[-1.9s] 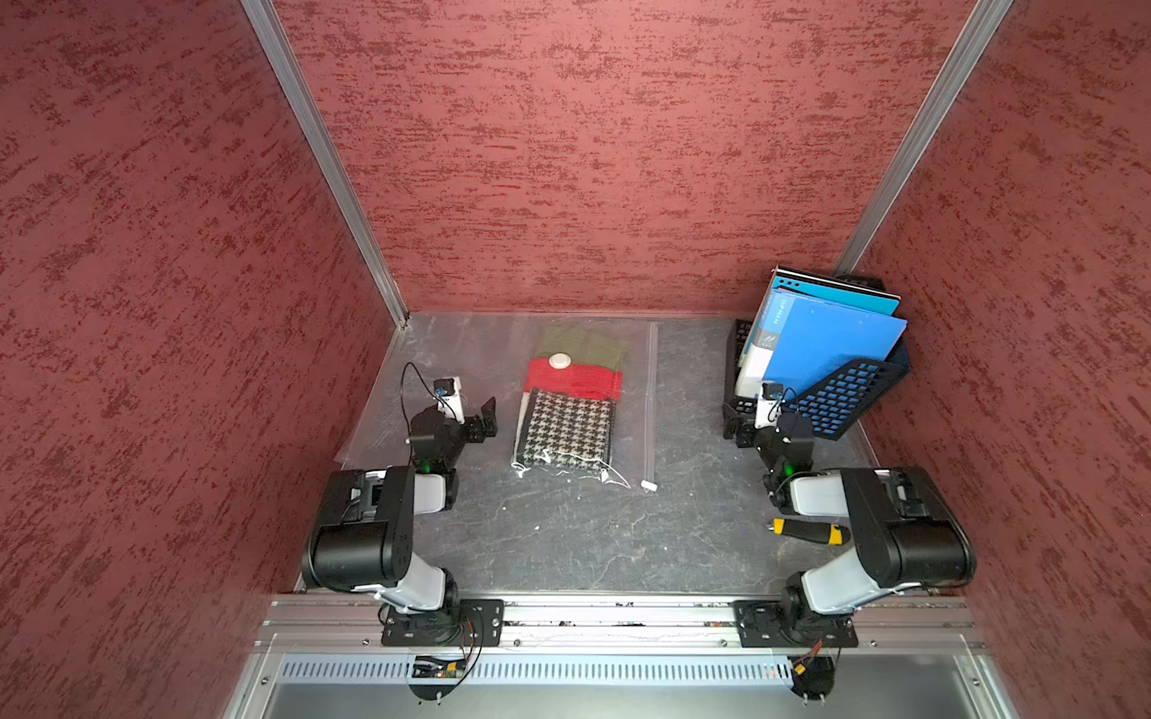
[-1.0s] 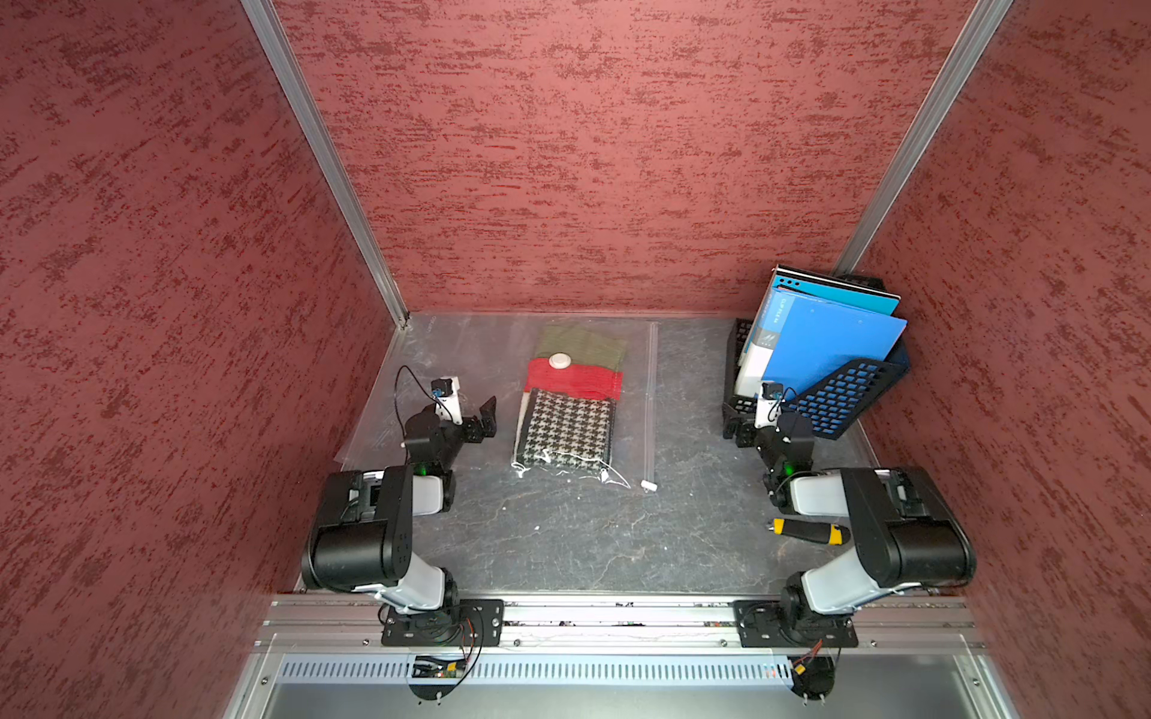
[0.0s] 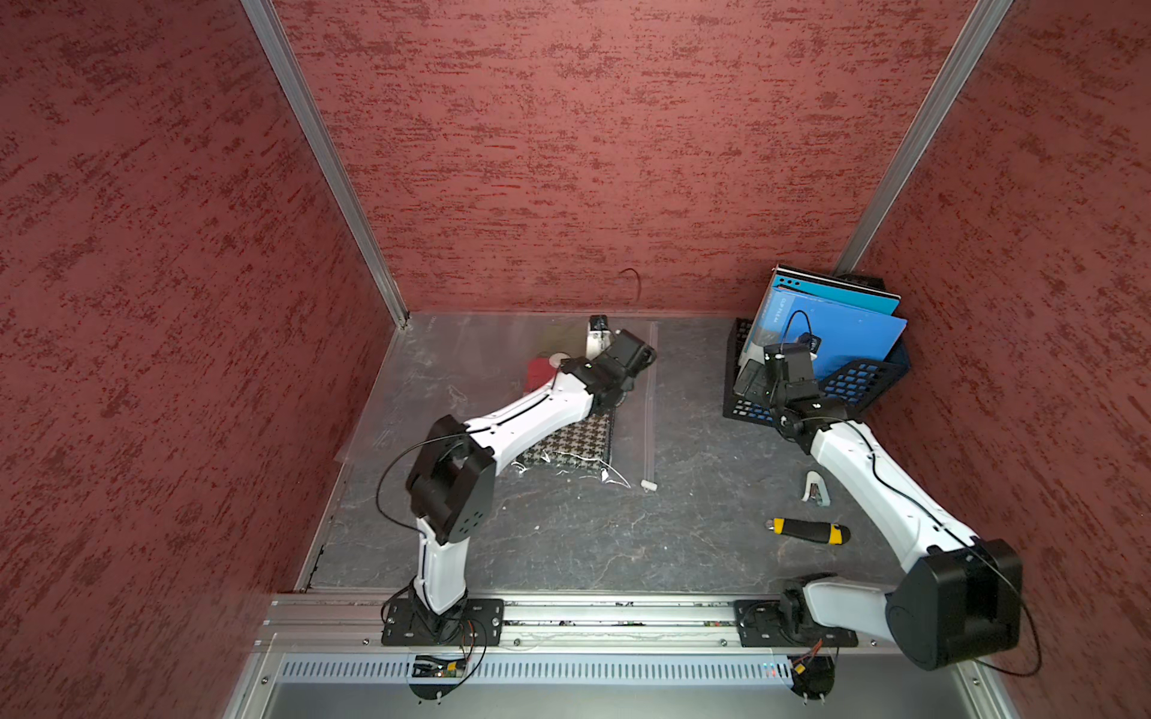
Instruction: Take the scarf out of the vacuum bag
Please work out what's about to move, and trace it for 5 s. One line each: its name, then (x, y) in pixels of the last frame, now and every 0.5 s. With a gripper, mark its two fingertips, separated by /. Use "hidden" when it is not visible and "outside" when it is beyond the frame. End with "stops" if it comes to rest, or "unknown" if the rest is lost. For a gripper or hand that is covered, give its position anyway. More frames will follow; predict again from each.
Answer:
robot's left gripper: (572, 365)/(614, 366) (616, 373)/(655, 375) (560, 381)/(600, 376) (534, 385)/(573, 372) (530, 383)/(569, 371) (529, 384)/(568, 372) (527, 381)/(567, 368) (528, 382)/(568, 369) (528, 382)/(568, 369) (549, 380)/(588, 374) (592, 410)/(623, 414)
robot's right gripper: (749, 374)/(793, 394) (749, 392)/(795, 409) (662, 391)/(686, 400) (637, 386)/(657, 394) (634, 395)/(655, 404) (633, 390)/(654, 398) (633, 389)/(654, 397) (635, 388)/(657, 395) (632, 386)/(652, 394) (633, 392)/(642, 396) (639, 391)/(639, 391)

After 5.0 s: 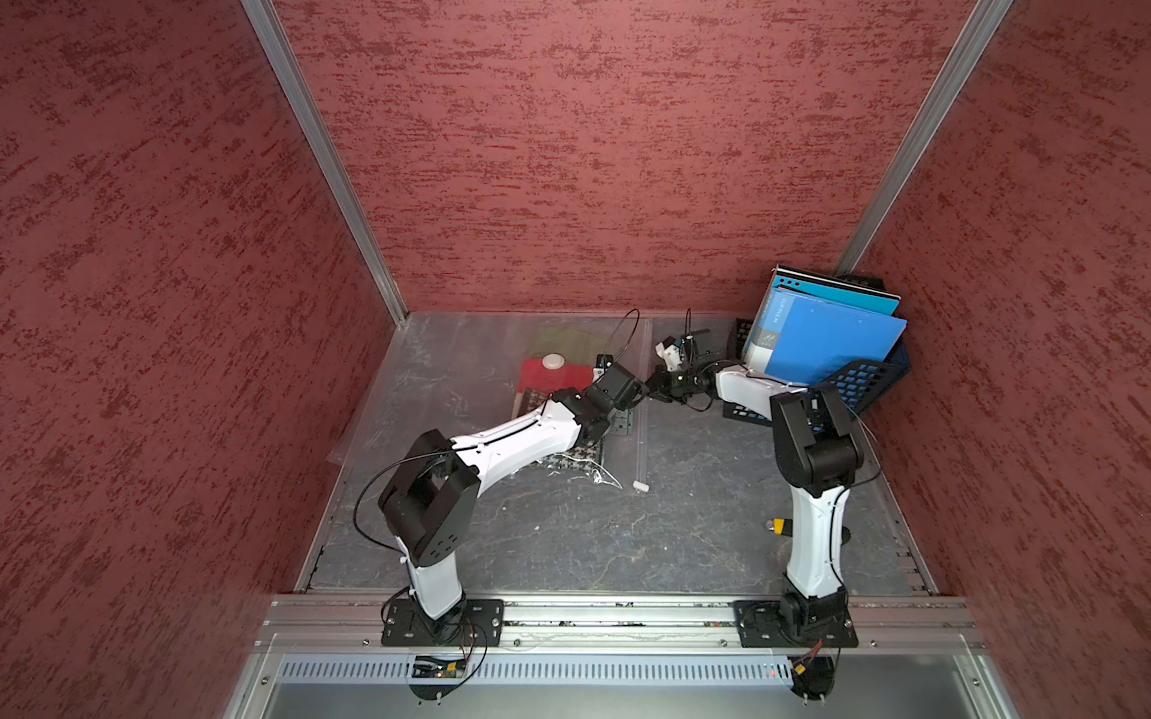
black and white houndstooth scarf: (558, 431) (558, 431) (558, 432) (559, 433) (569, 435) (577, 434) (579, 433) (579, 433) (581, 430) stops
robot's left gripper: (592, 410)/(623, 414) (630, 406)/(662, 413) (634, 392)/(664, 401) (638, 397)/(645, 400) (614, 396)/(629, 402) (620, 397)/(643, 405) (665, 383)/(689, 390) (651, 392)/(672, 400) (647, 404)/(669, 412) (645, 400)/(660, 404) (647, 400)/(647, 400)
robot's right gripper: (639, 391)/(639, 391) (641, 384)/(642, 384) (642, 384)/(642, 384) (642, 387)/(642, 387) (642, 382)/(642, 382) (641, 381)/(642, 381) (641, 385)/(642, 386) (642, 382)/(642, 382) (638, 364)/(638, 365) stops

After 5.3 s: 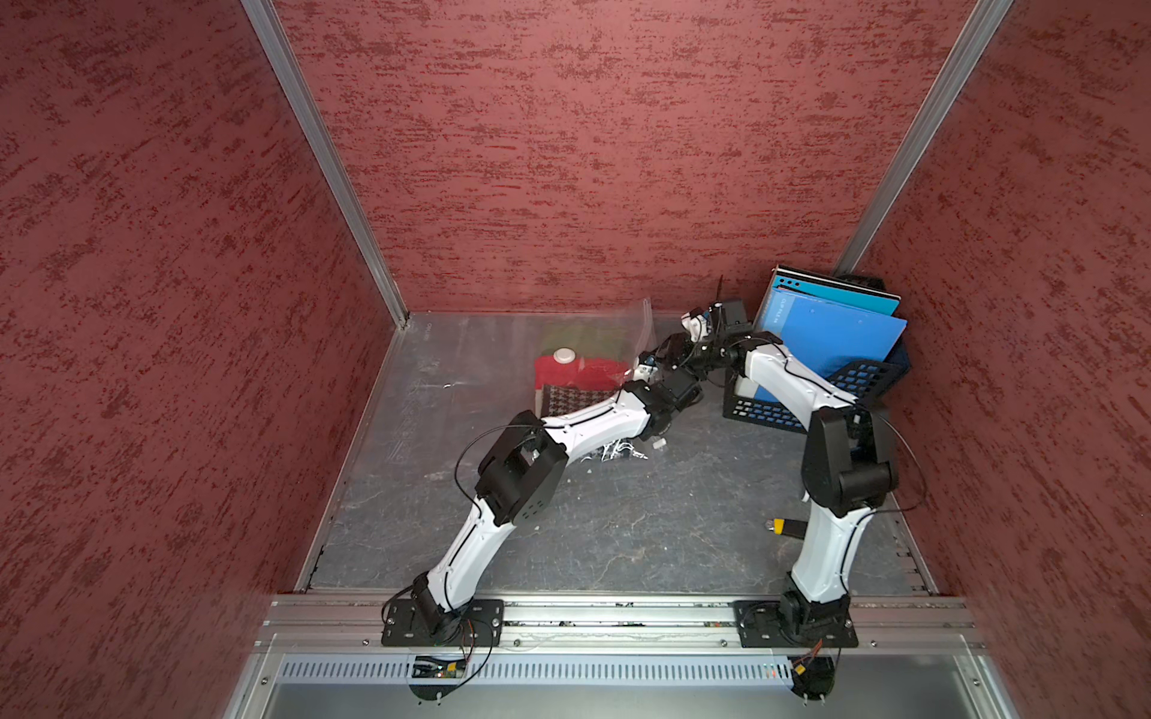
clear plastic vacuum bag: (518, 386) (510, 385) (505, 387) (504, 393) stops
olive green cloth: (584, 340) (577, 340) (575, 342) (569, 346) (561, 351) stops
red cloth: (581, 372) (570, 373) (564, 377) (561, 381) stops
black and white houndstooth scarf: (583, 421) (569, 420) (558, 424) (558, 431) (558, 439) stops
robot's left gripper: (627, 399)/(627, 399) (612, 378)/(612, 378) (618, 399)/(618, 399) stops
robot's right gripper: (649, 357)/(663, 367) (649, 397)/(660, 405) (623, 368)/(634, 376) (611, 368)/(623, 376) (599, 370)/(609, 376) (591, 364)/(594, 366) (600, 376)/(601, 376) (594, 354)/(608, 361) (589, 359)/(601, 365) (588, 367)/(588, 367) (597, 369)/(597, 369)

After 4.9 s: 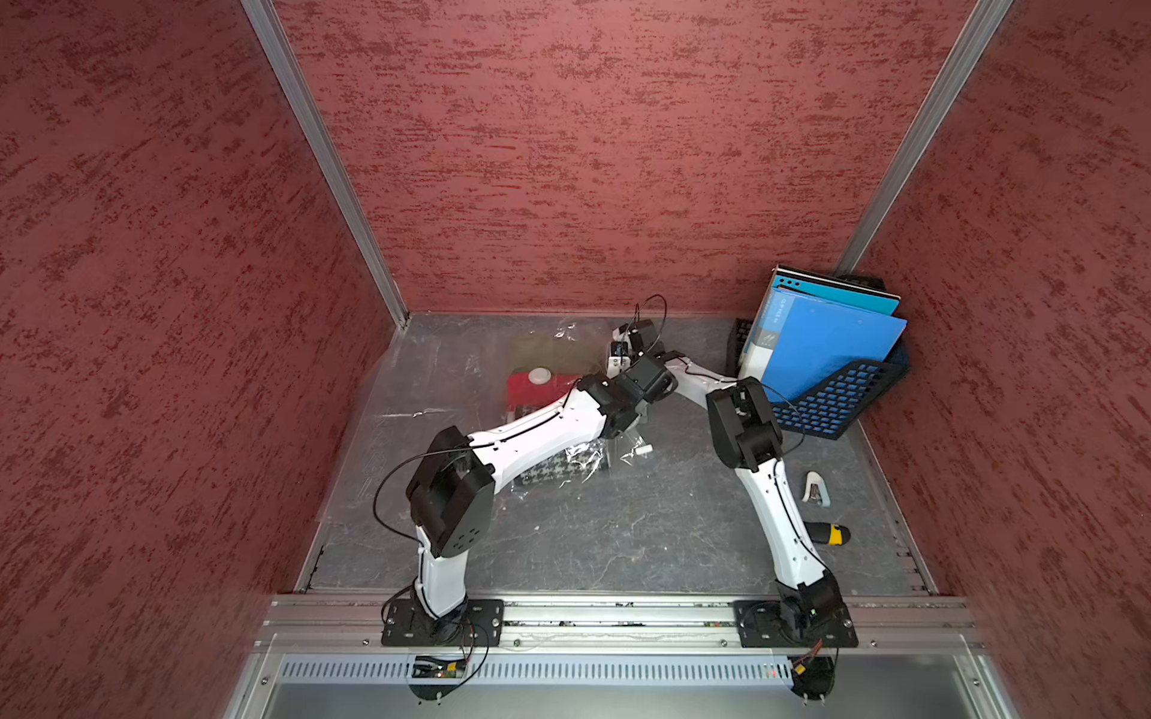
clear plastic vacuum bag: (498, 399) (499, 399) (507, 396) (518, 391) (522, 390) (522, 390) (520, 387) (513, 386) (505, 385) (496, 385) (494, 382)
olive green cloth: (559, 352) (575, 351) (610, 349) (647, 356) (668, 369) (679, 375) (683, 383) (680, 380) (677, 373) stops
red cloth: (554, 386) (557, 386) (569, 383) (585, 377) (588, 375) (588, 374) (587, 374) (580, 373) (571, 372) (563, 370) (562, 370)
black and white houndstooth scarf: (558, 444) (558, 444) (564, 436) (572, 428) (576, 427) (577, 426) (576, 423) (569, 422) (562, 422) stops
robot's left gripper: (620, 400)/(620, 400) (619, 399)/(619, 399) (619, 397)/(619, 397) (615, 398)/(615, 398) (618, 397)/(618, 397) (619, 397)/(619, 397) (615, 389)/(615, 389) (607, 388)/(607, 388) (586, 392)/(586, 392) (573, 398)/(573, 398) (570, 388)/(570, 388)
robot's right gripper: (593, 369)/(593, 370) (616, 364)/(616, 364) (651, 346)/(651, 346) (690, 348)/(691, 348) (696, 378)/(697, 378) (697, 382)/(718, 387) (658, 365)/(658, 365) (676, 374)/(677, 374) (699, 371)/(700, 371) (661, 344)/(679, 350) (653, 362)/(662, 366)

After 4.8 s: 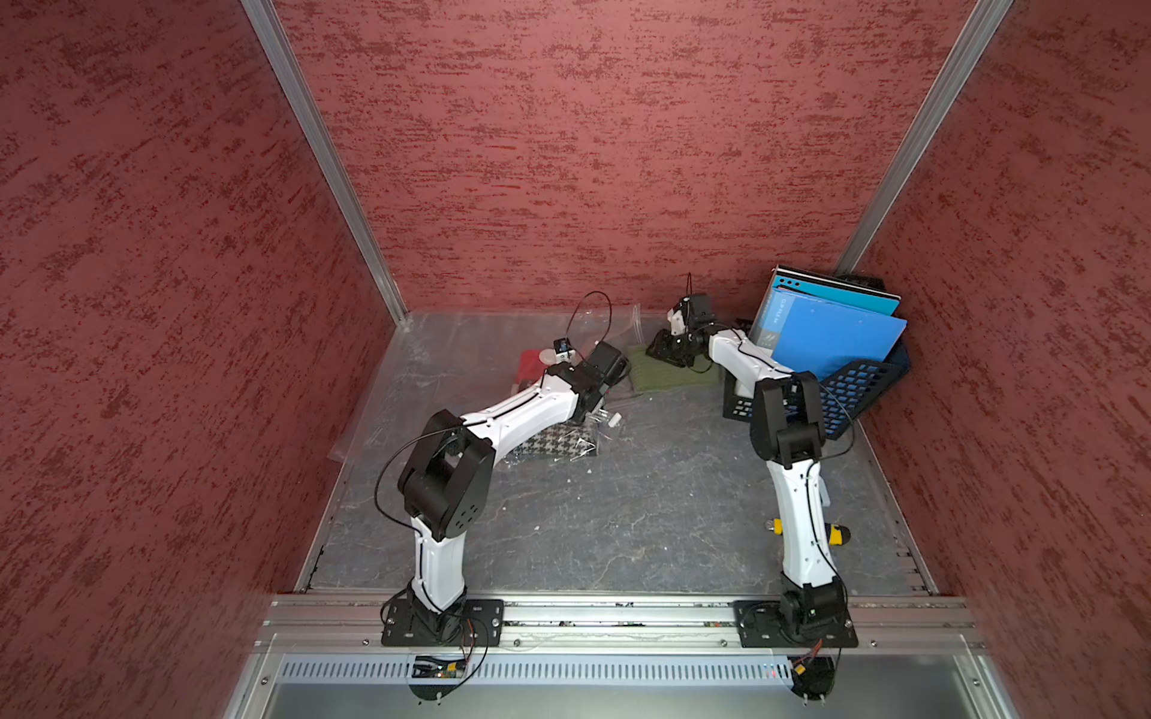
olive green cloth: (673, 367) (679, 367) (682, 373) (685, 376) (683, 379) (682, 372) (681, 349) stops
robot's left gripper: (570, 393)/(570, 393) (571, 382)/(571, 382) (576, 389)/(576, 389) (580, 386)/(580, 386) (581, 383)/(581, 383) (582, 378)/(582, 378) (578, 383)/(578, 383) (597, 398)/(597, 398) stops
robot's right gripper: (650, 351)/(662, 356) (669, 353)/(681, 356) (676, 360)/(691, 364) (665, 358)/(677, 361) (659, 402)/(669, 404) (650, 400)/(659, 402) (666, 361)/(679, 366) (633, 372)/(646, 377) (606, 388)/(621, 395) (593, 382)/(608, 391) (585, 388)/(585, 388)

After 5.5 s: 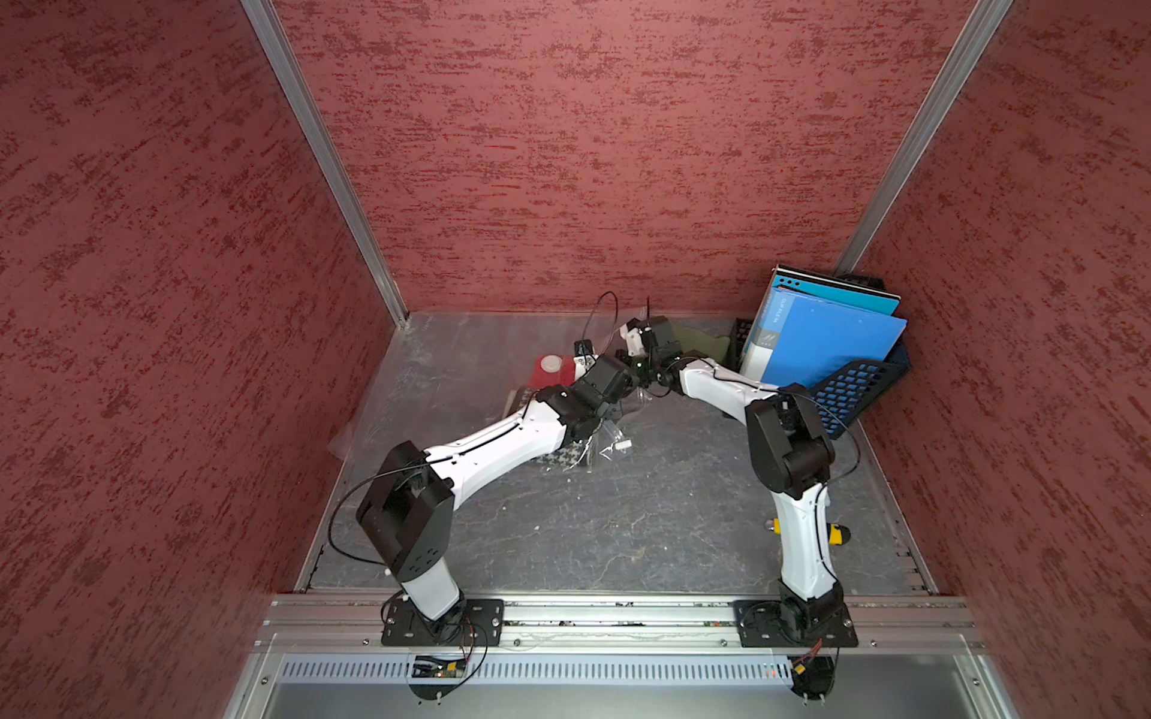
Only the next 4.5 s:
red cloth: (575, 376) (635, 393) (692, 423) (709, 438) stops
black and white houndstooth scarf: (549, 428) (549, 428) (549, 428) (549, 428) (551, 431) (552, 431) (550, 431) (549, 431) (567, 400) (625, 391)
robot's right gripper: (603, 373)/(603, 373) (663, 390)/(664, 390) (735, 437)/(738, 438) (691, 406)/(714, 411) (621, 395)/(636, 402) (602, 412)/(617, 421) (591, 414)/(608, 426) (583, 432)/(584, 433) (602, 389)/(603, 390) (660, 388)/(662, 388)

